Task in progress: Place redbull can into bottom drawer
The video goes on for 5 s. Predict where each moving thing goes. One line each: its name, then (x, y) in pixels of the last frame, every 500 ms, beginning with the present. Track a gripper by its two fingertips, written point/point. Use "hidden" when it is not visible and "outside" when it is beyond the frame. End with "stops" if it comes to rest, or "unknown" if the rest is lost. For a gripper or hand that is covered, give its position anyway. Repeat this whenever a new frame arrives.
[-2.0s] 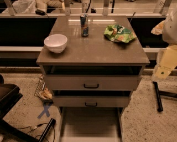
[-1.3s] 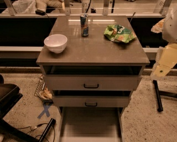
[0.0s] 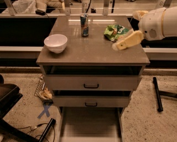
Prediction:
robot gripper with yellow fingers: (114, 47)/(133, 14) (110, 41)/(132, 8) (107, 36)/(129, 7) (102, 29)/(124, 5) (96, 23)/(118, 3) (89, 18)/(111, 2) (81, 18)/(102, 5) (78, 21)/(98, 8) (75, 24)/(93, 12) (75, 23)/(88, 15) (76, 22)/(82, 18)

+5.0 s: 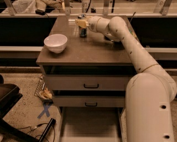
Red Bull can: (82, 26) (82, 25) (81, 22) (85, 16) (94, 22) (105, 33) (120, 54) (126, 61) (120, 75) (112, 94) (107, 110)
robot gripper with yellow fingers: (76, 22)/(82, 18) (75, 21)/(79, 17) (75, 18)/(79, 14) (79, 12)/(83, 7) (87, 18)/(93, 11) (98, 29)/(104, 21) (112, 49)/(119, 42) (119, 56)/(127, 50) (113, 71)/(121, 64) (105, 92)/(113, 84) (100, 110)/(106, 100)

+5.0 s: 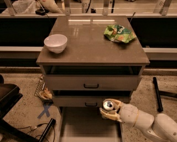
Red Bull can: (107, 110) (102, 111) (96, 114) (89, 118) (84, 122) (81, 126) (79, 130) stops
robot gripper with yellow fingers: (100, 110)/(106, 100) (96, 112)/(101, 102) (90, 116)/(95, 107) (83, 121)/(87, 112) (79, 125)/(83, 117) (77, 128)/(81, 120) (75, 133)/(79, 125) (74, 133)/(78, 125) (74, 133)/(78, 126) (75, 135)/(78, 123) (77, 141)/(80, 118)

